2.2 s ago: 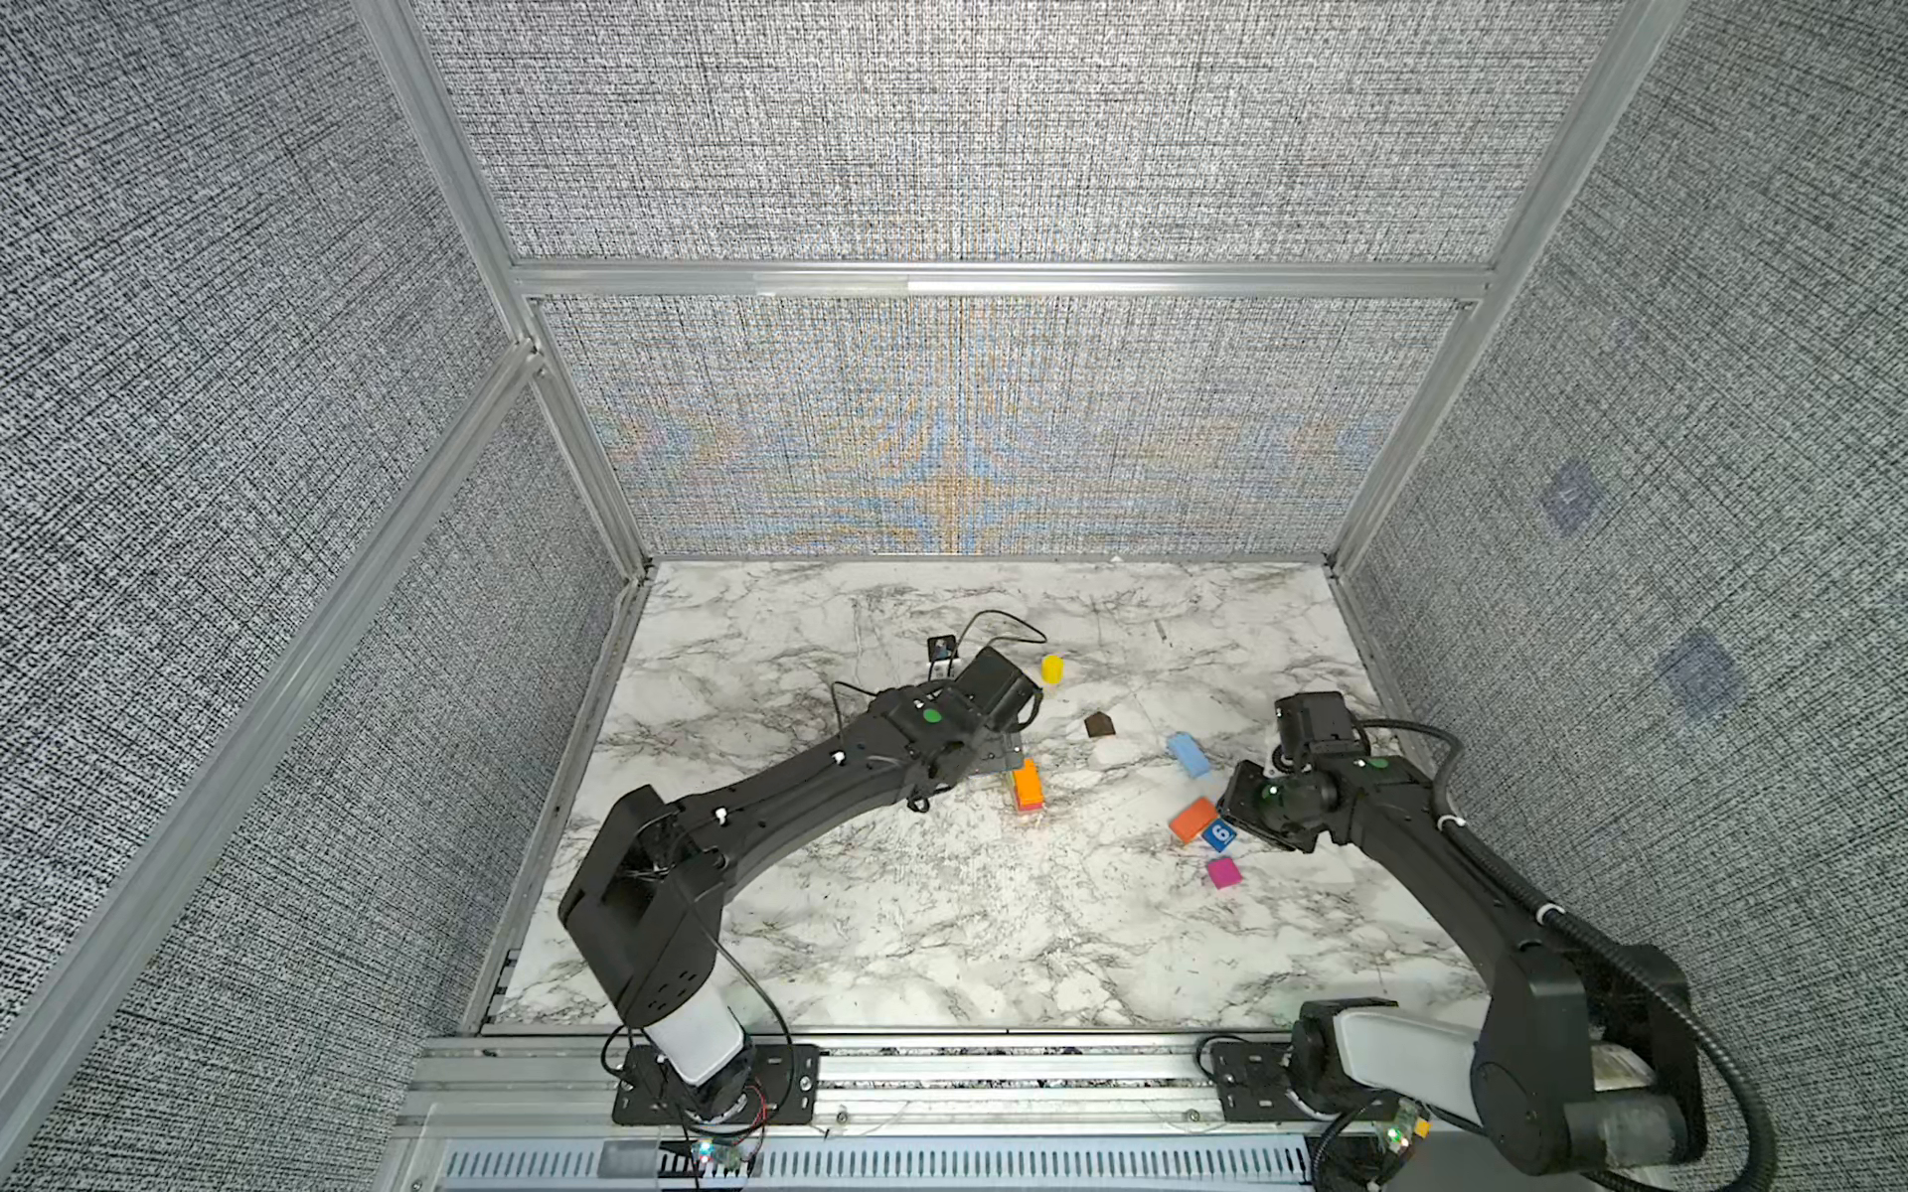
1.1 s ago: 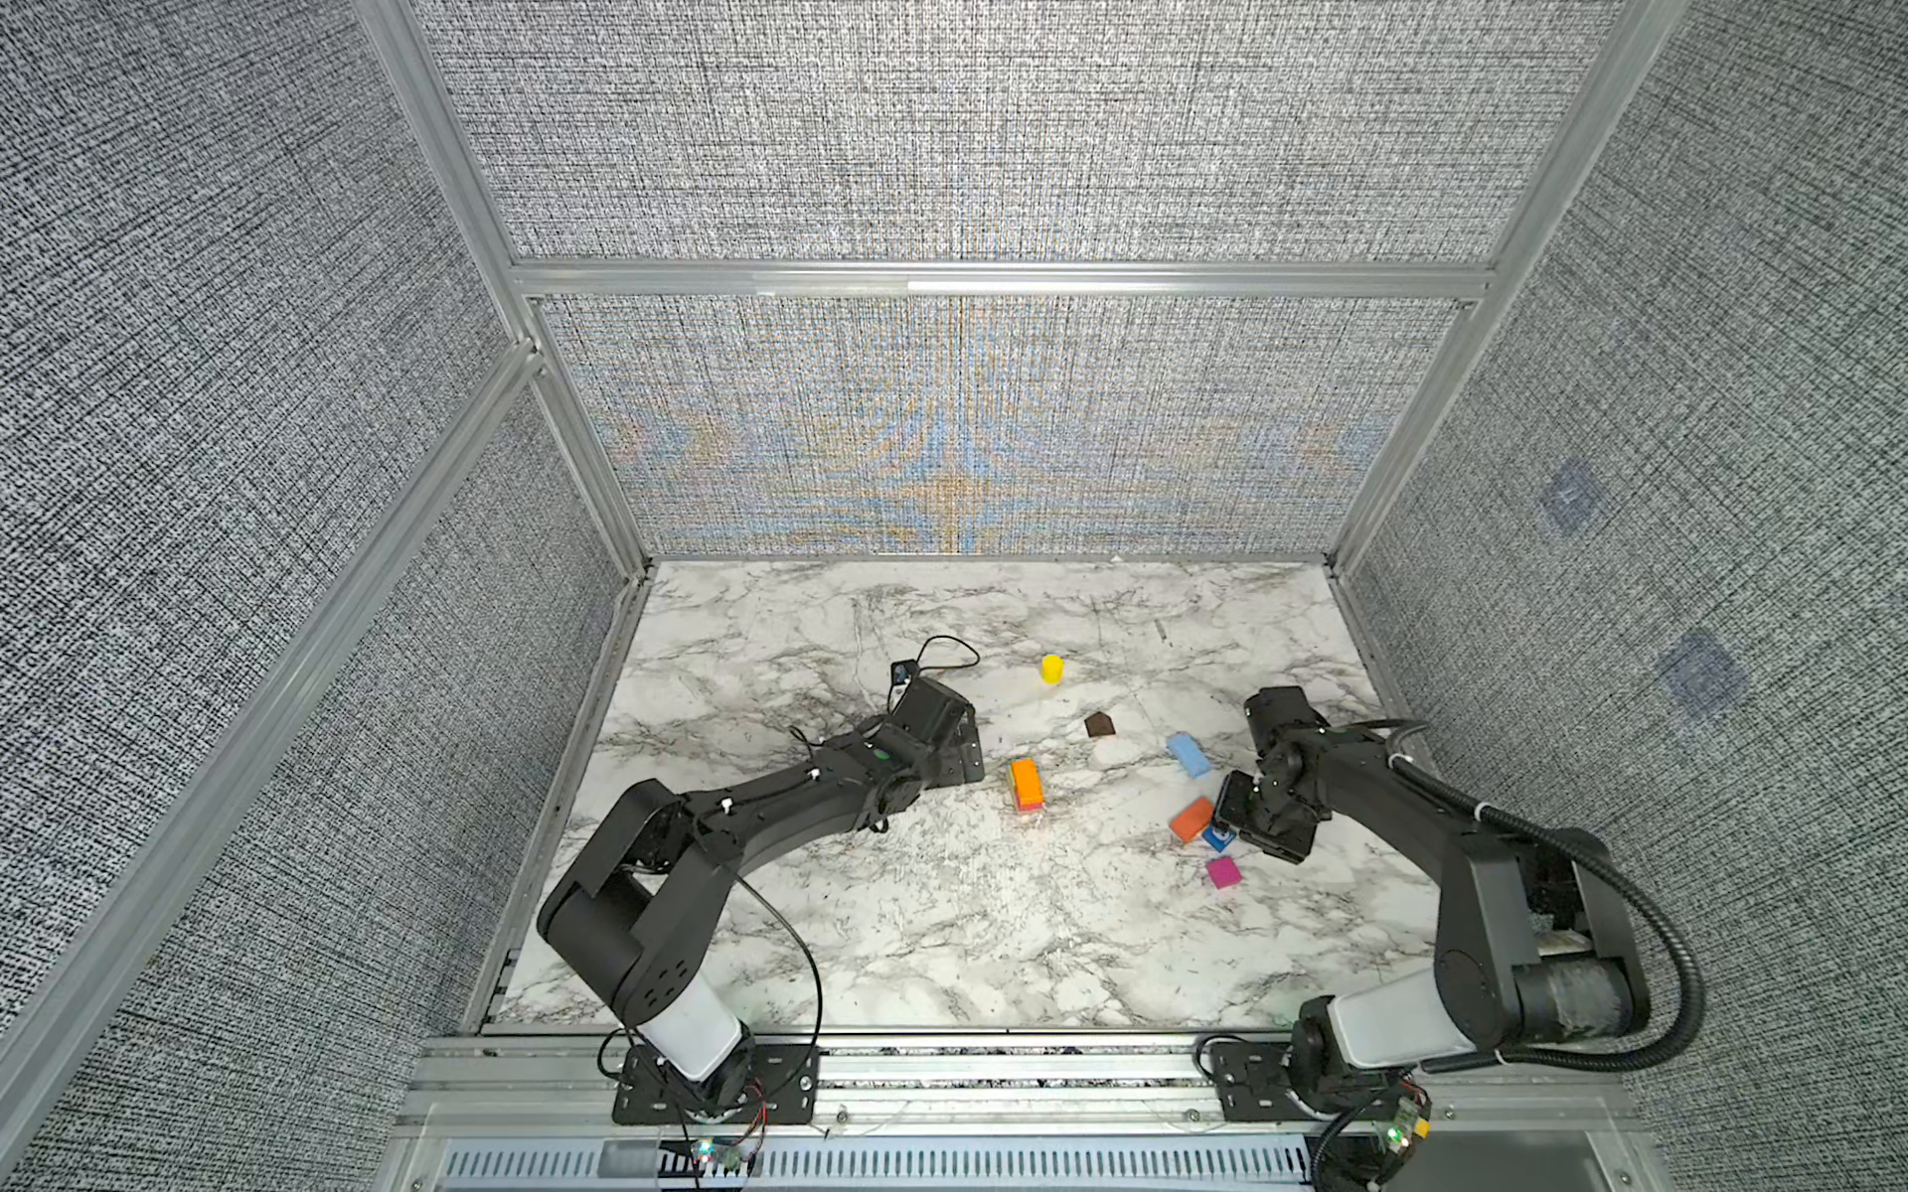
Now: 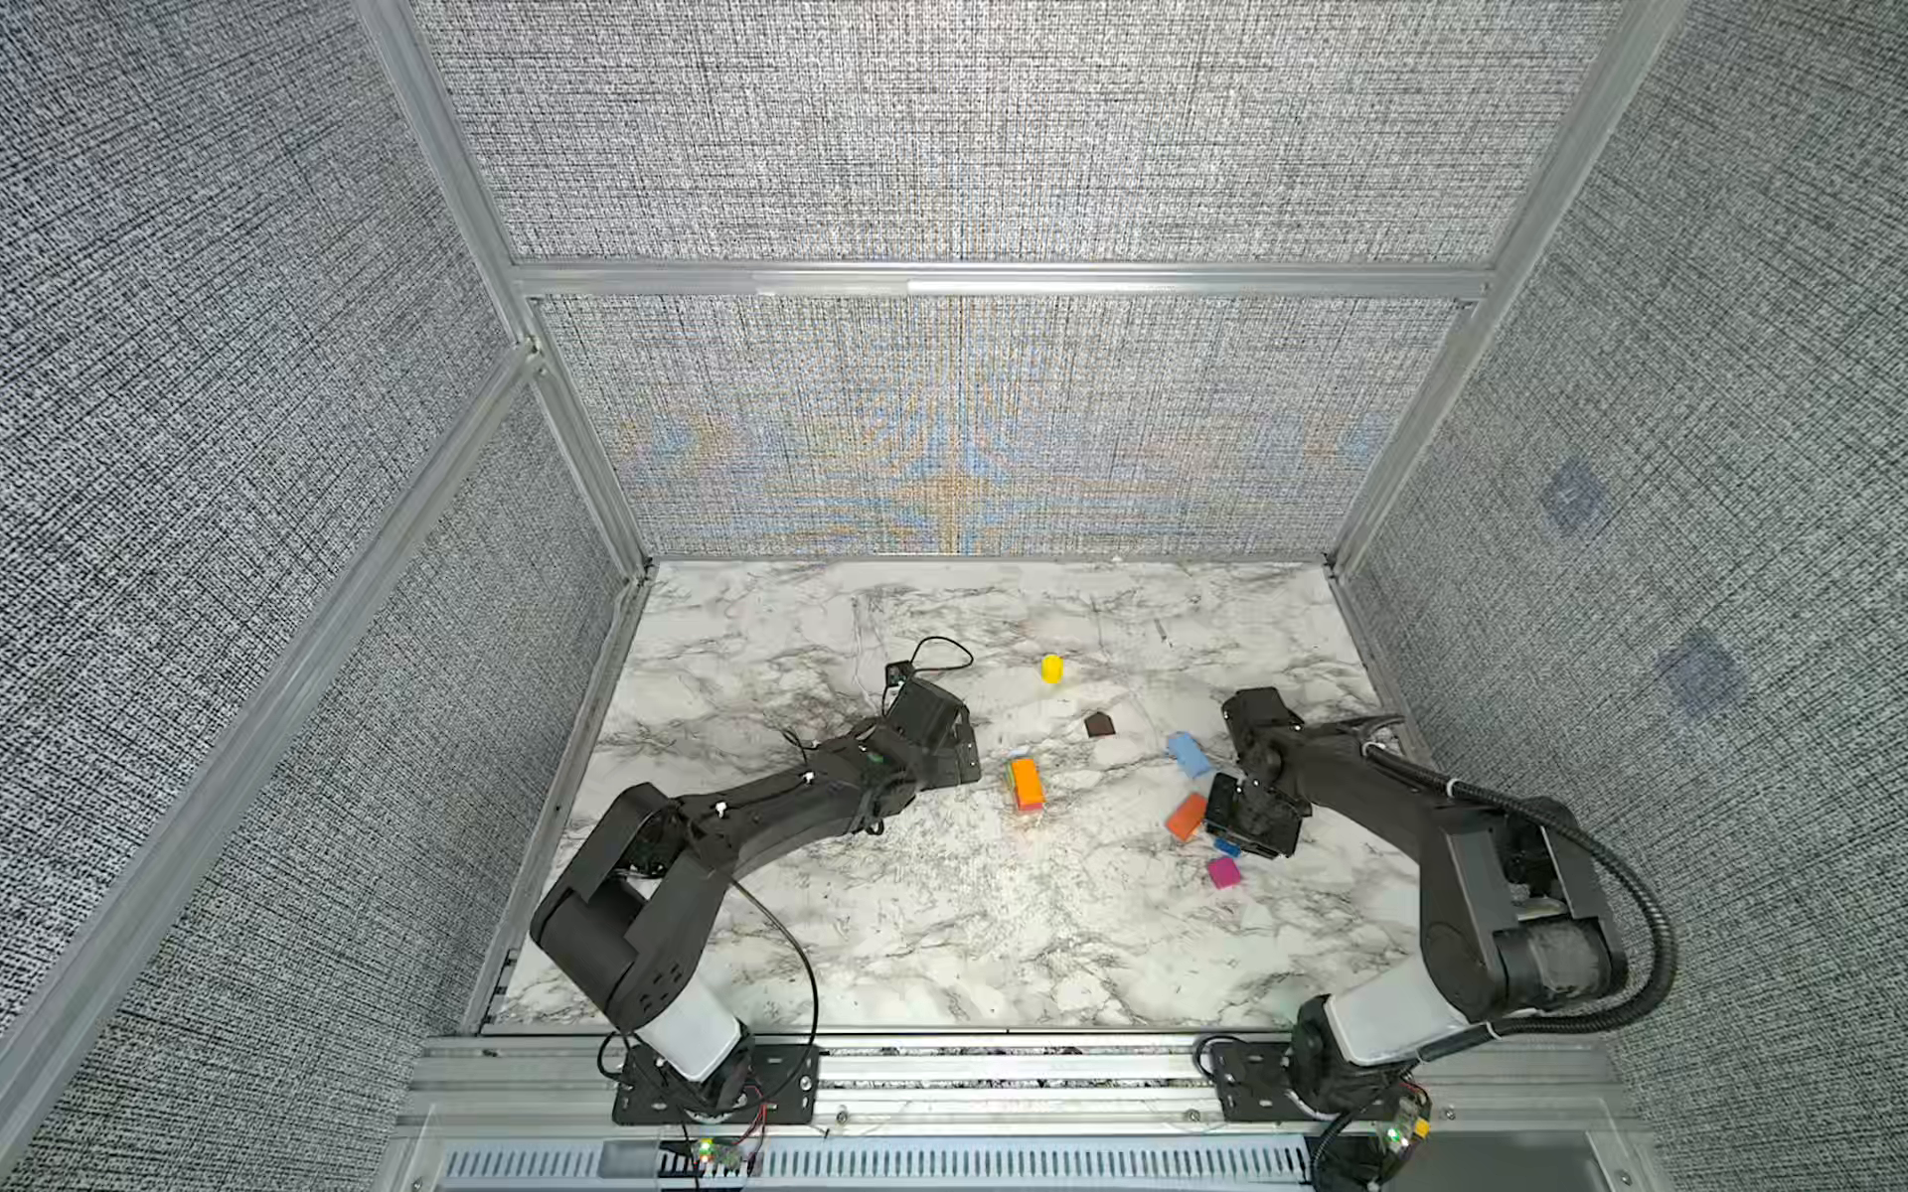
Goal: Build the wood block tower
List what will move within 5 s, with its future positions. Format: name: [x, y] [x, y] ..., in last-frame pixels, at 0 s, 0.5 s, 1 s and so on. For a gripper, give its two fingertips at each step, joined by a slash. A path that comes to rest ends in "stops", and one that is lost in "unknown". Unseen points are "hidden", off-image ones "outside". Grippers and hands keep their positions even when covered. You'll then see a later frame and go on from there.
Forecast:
dark blue cube: [1225, 840] [1211, 798] [1169, 721] [1108, 690] [1084, 674] [1073, 675] [1066, 679] [1064, 679] [1067, 677] [1052, 693] [1031, 716]
robot's left gripper: [897, 758]/[967, 747] [900, 758]/[961, 746] [942, 743]/[991, 748] [1012, 708]/[1042, 724] [1031, 692]/[1057, 707] [1053, 675]/[1076, 691] [1060, 680]/[1079, 692] [1061, 681]/[1075, 690] [1063, 683]/[1072, 688] [1059, 685]/[1069, 690] [1047, 712]/[1056, 719]
robot's right gripper: [1216, 835]/[1242, 847] [1207, 807]/[1227, 816] [1160, 715]/[1178, 724] [1093, 675]/[1107, 685] [1071, 659]/[1084, 670] [1062, 660]/[1076, 671] [1059, 664]/[1073, 676] [1055, 670]/[1069, 681] [1056, 669]/[1071, 681] [1047, 662]/[1081, 687] [1098, 671]/[1131, 699]

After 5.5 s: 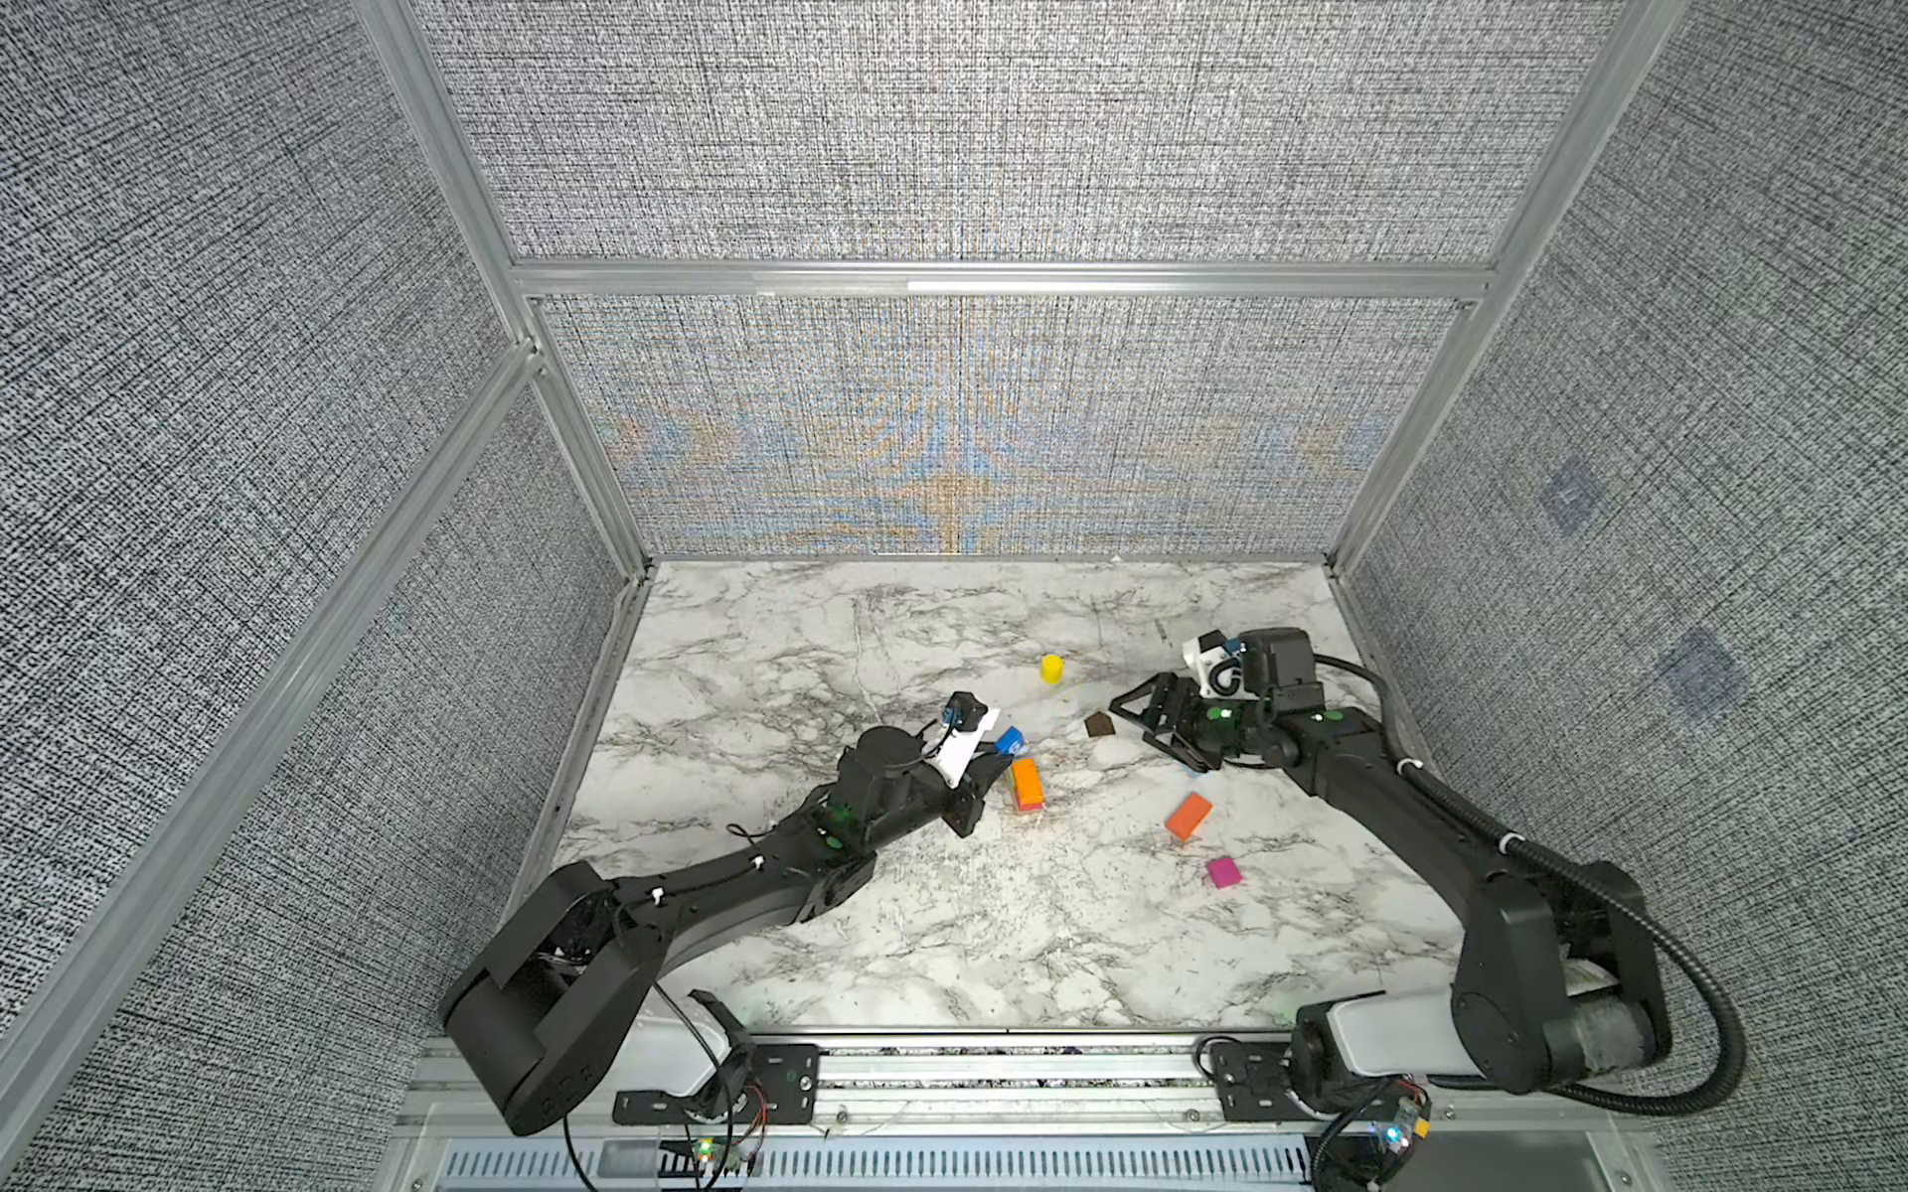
robot's left gripper: [1003, 750]/[1012, 759] [1018, 759]/[1025, 769] [1016, 768]/[1023, 777] [1020, 762]/[1026, 772] [1020, 765]/[1027, 775] [1018, 764]/[1024, 774] [1015, 762]/[1022, 772] [1015, 759]/[1023, 771] [1005, 749]/[1026, 778] [977, 710]/[1024, 766] [944, 688]/[1008, 722]
robot's right gripper: [1112, 706]/[1143, 734] [1116, 705]/[1145, 734] [1112, 712]/[1143, 740] [1112, 710]/[1143, 738] [1112, 712]/[1143, 740] [1111, 714]/[1143, 741] [1111, 715]/[1142, 742] [1111, 715]/[1142, 743] [1113, 717]/[1146, 745] [1134, 725]/[1176, 751] [1172, 809]/[1221, 834]

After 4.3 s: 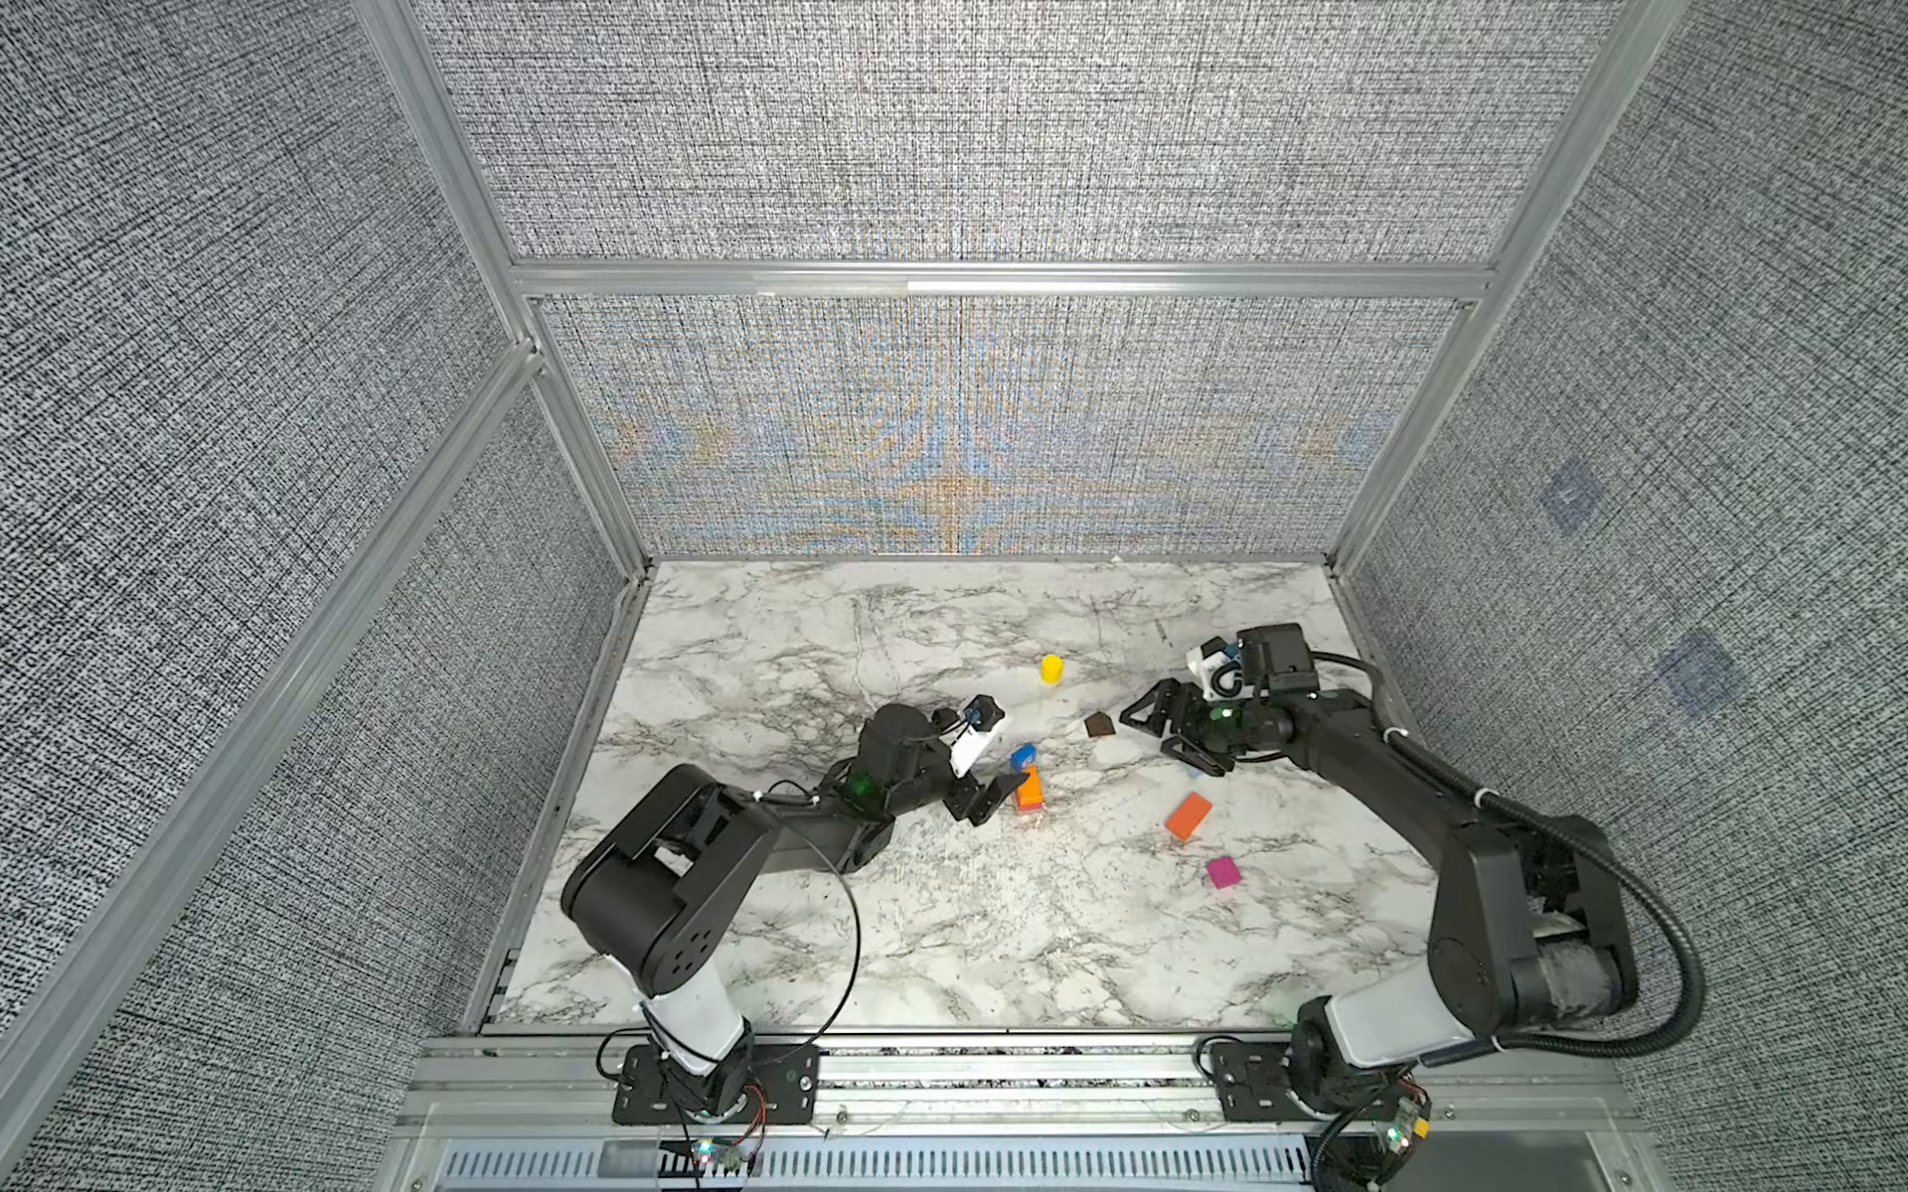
magenta cube: [1222, 870] [1222, 870] [1222, 870] [1222, 870] [1211, 868] [1202, 863] [1173, 813] [1137, 754] [1101, 694] [1070, 662] [1061, 668]
robot's left gripper: [988, 725]/[1027, 776] [950, 675]/[1011, 717] [924, 749]/[990, 769] [888, 776]/[958, 787] [845, 777]/[920, 772] [883, 778]/[951, 781] [934, 748]/[988, 766] [982, 735]/[1024, 759] [1009, 713]/[1052, 738] [1027, 687]/[1069, 709] [1037, 684]/[1068, 700]
robot's right gripper: [1123, 718]/[1161, 746] [1157, 783]/[1204, 807] [1192, 845]/[1240, 870] [1195, 853]/[1238, 876] [1185, 861]/[1217, 876] [1189, 858]/[1209, 866] [1175, 815]/[1193, 823] [1127, 742]/[1139, 752] [1097, 684]/[1104, 695] [1067, 662]/[1074, 673] [1059, 664]/[1065, 675]

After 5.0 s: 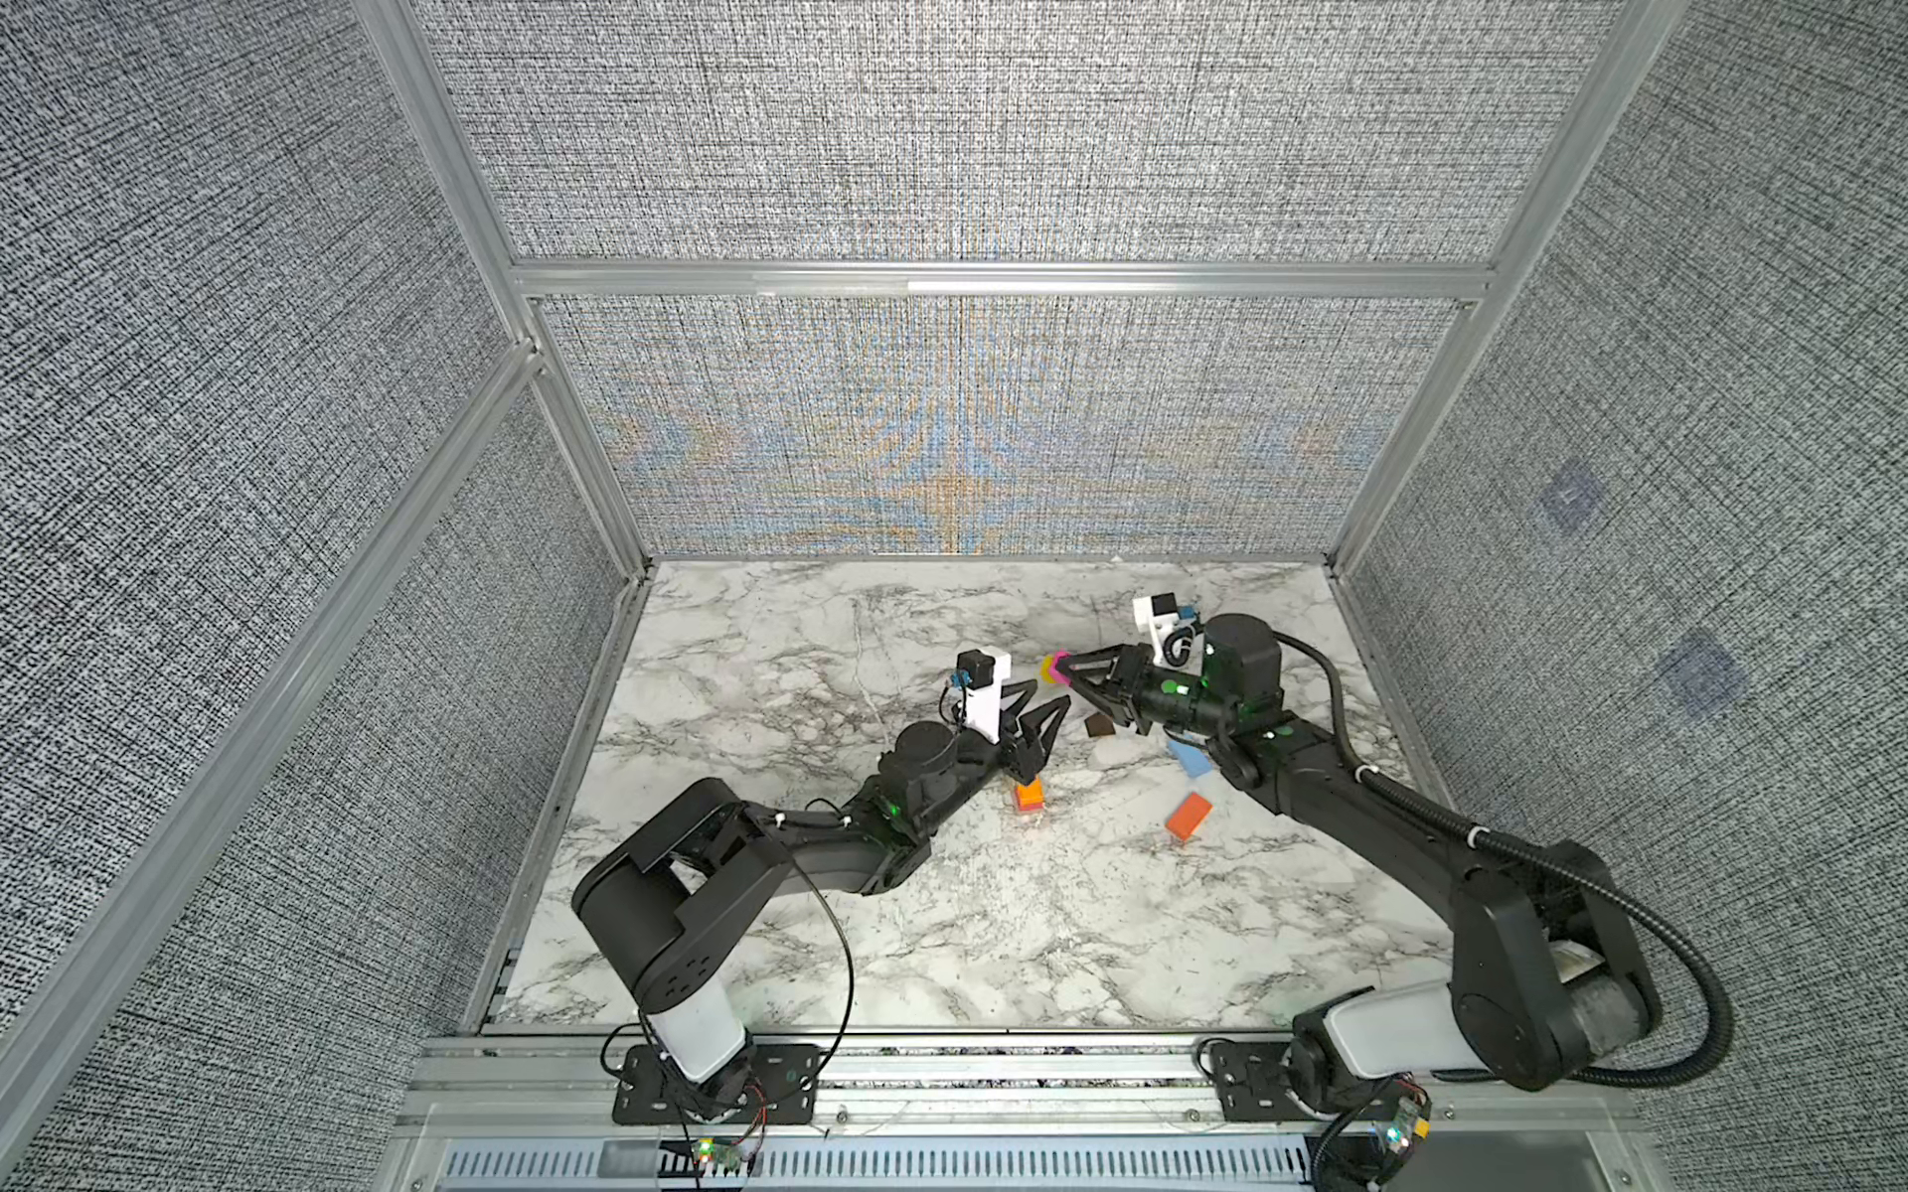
magenta cube: [1061, 668] [1052, 673] [1046, 673] [1049, 673] [1052, 683] [1045, 719] [1033, 760] [1031, 776] stops
robot's left gripper: [1037, 684]/[1068, 700] [1035, 679]/[1059, 690] [1041, 674]/[1060, 683] [1048, 677]/[1058, 682] [1048, 680]/[1057, 685] [1042, 729]/[1051, 736] [1026, 774]/[1035, 782] stops
robot's right gripper: [1059, 664]/[1065, 675] [1054, 670]/[1059, 680] [1050, 671]/[1055, 682] [1049, 671]/[1055, 684] [1048, 663]/[1062, 687] [1090, 665]/[1103, 690] [1085, 689]/[1098, 714] stops

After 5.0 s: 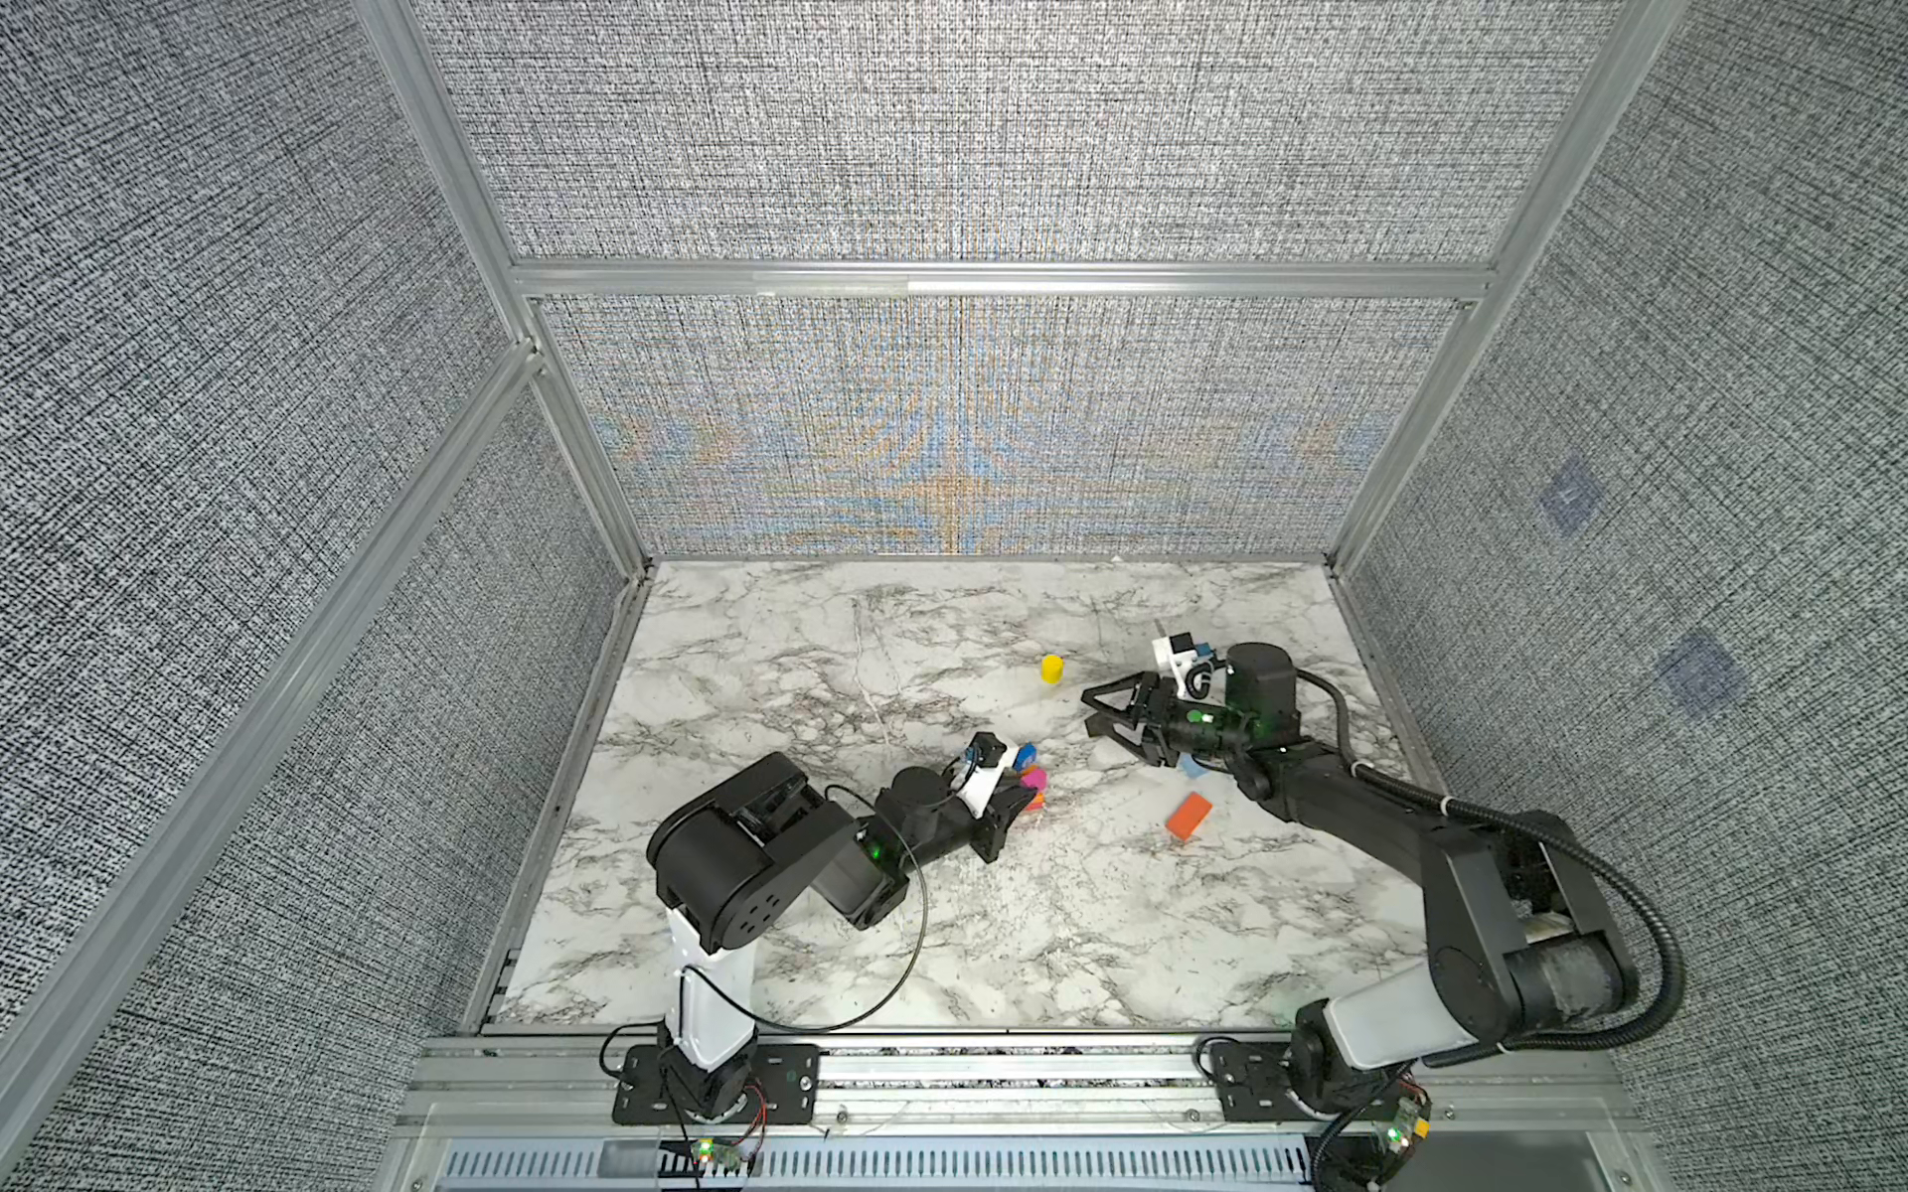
robot's left gripper: [1027, 784]/[1036, 793] [1027, 786]/[1035, 794] [1025, 785]/[1036, 796] [1021, 782]/[1039, 801] [1014, 774]/[1042, 804] [971, 690]/[1037, 729] [873, 726]/[952, 726] [861, 766]/[937, 764] [865, 785]/[938, 783] [852, 785]/[927, 781] [850, 775]/[926, 766]
robot's right gripper: [1083, 695]/[1095, 721] [1085, 697]/[1096, 723] [1085, 696]/[1097, 721] [1087, 696]/[1100, 721] [1096, 692]/[1111, 715] [1152, 694]/[1198, 703] [1165, 735]/[1230, 742] [1170, 763]/[1234, 770] [1167, 743]/[1229, 751] [1152, 749]/[1199, 756] [1149, 755]/[1186, 759]

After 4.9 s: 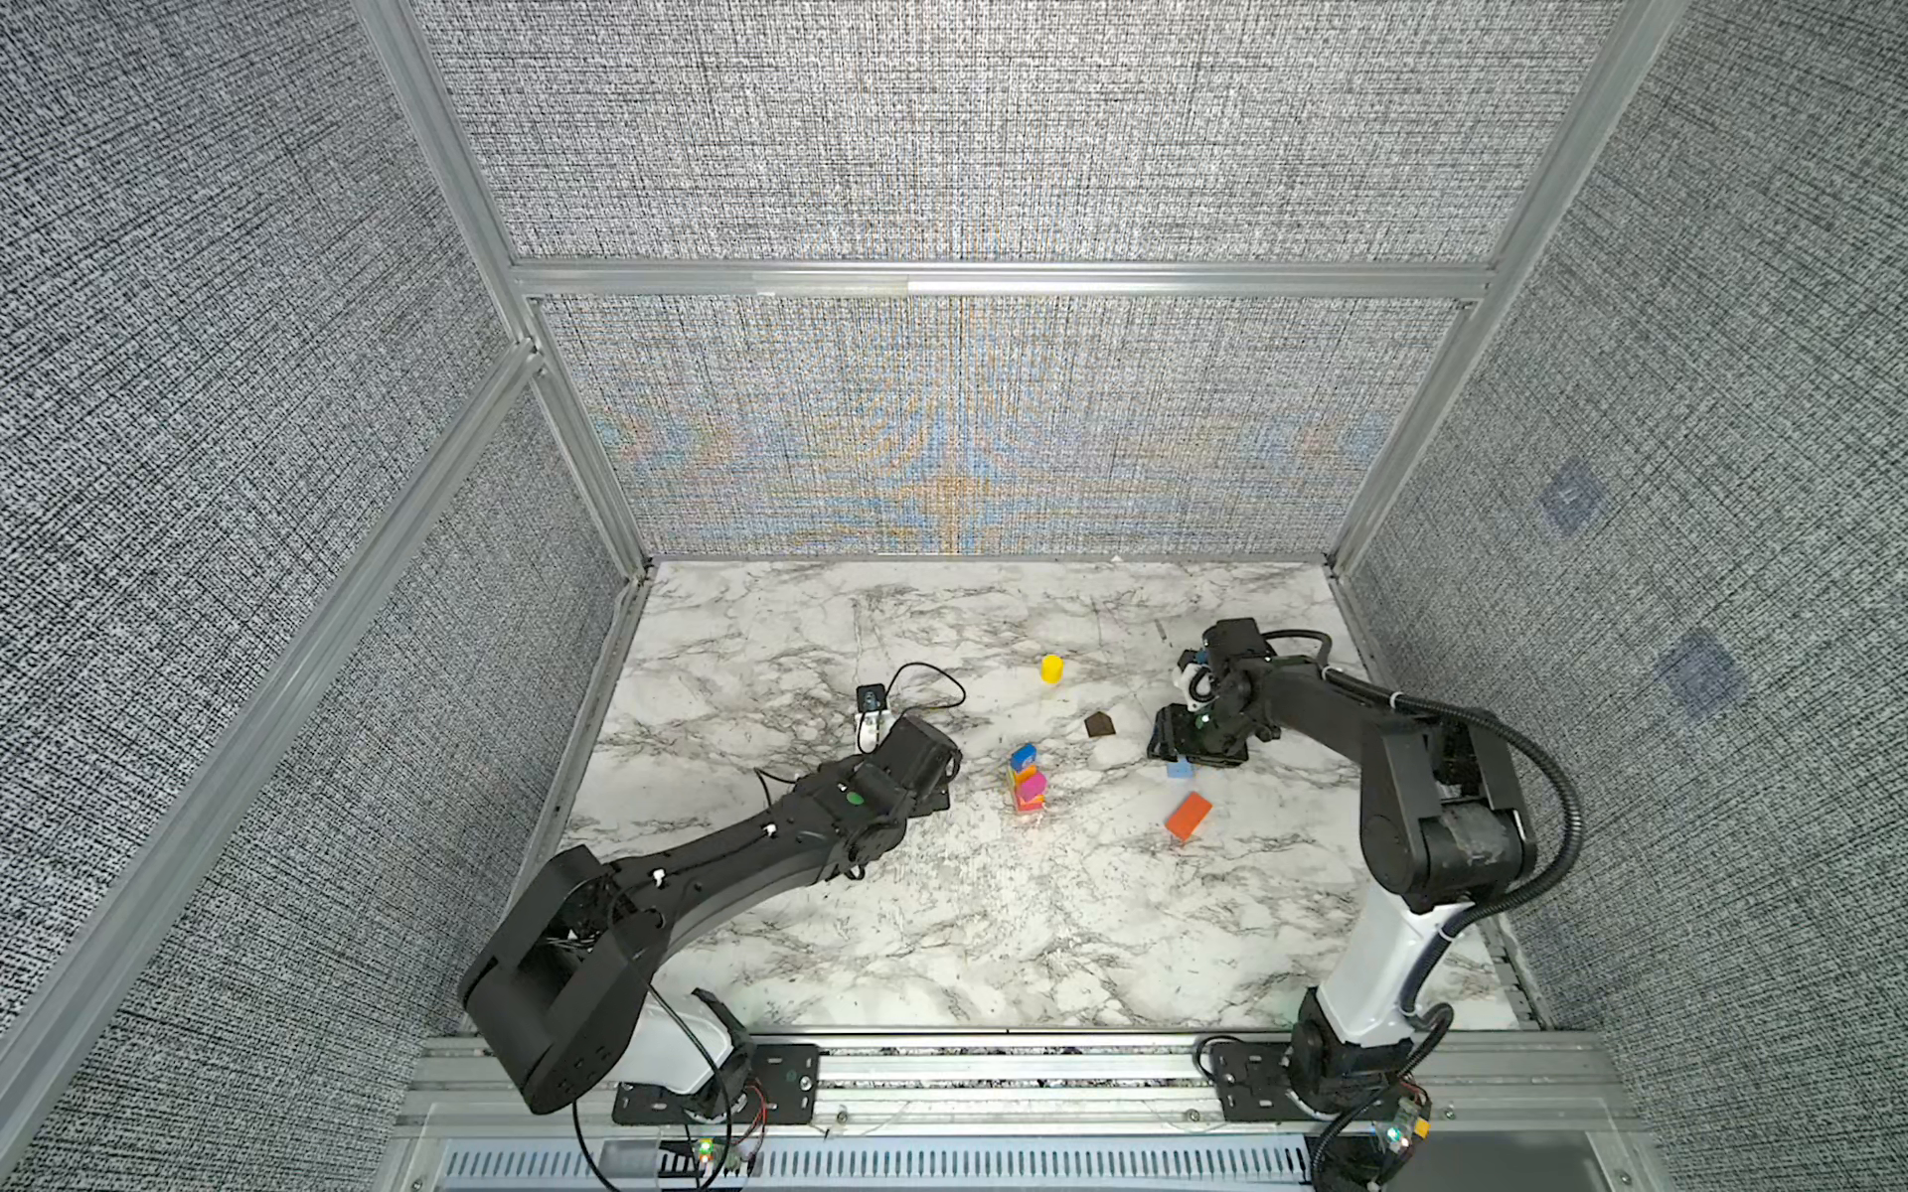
robot's left gripper: [851, 774]/[926, 765] [842, 781]/[919, 773] [840, 782]/[918, 774] [829, 789]/[907, 780] [835, 777]/[913, 769] [820, 789]/[898, 779] [812, 800]/[890, 789] stops
robot's right gripper: [1149, 755]/[1186, 759] [1154, 759]/[1187, 760] [1165, 768]/[1187, 768] [1163, 762]/[1184, 762] [1144, 765]/[1164, 763] [1102, 763]/[1122, 759] [1056, 768]/[1075, 762] [1036, 775]/[1055, 767] stops

